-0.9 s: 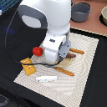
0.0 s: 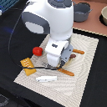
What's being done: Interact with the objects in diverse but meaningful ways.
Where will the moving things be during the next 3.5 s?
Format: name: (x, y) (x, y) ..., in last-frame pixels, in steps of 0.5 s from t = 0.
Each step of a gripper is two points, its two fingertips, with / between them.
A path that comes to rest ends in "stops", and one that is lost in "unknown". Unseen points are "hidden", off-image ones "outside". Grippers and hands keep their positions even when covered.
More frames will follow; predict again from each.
brown sausage: (67, 55) (67, 58) (68, 55) (73, 44) (73, 36) (68, 35) (64, 36) (64, 36)
gripper: (58, 60)/(64, 48) (61, 57)/(63, 53) (61, 56)/(63, 54) (70, 43)/(70, 41) (73, 35)/(72, 33) (66, 36)/(64, 34) (63, 36)/(61, 35) (73, 30)/(63, 23)

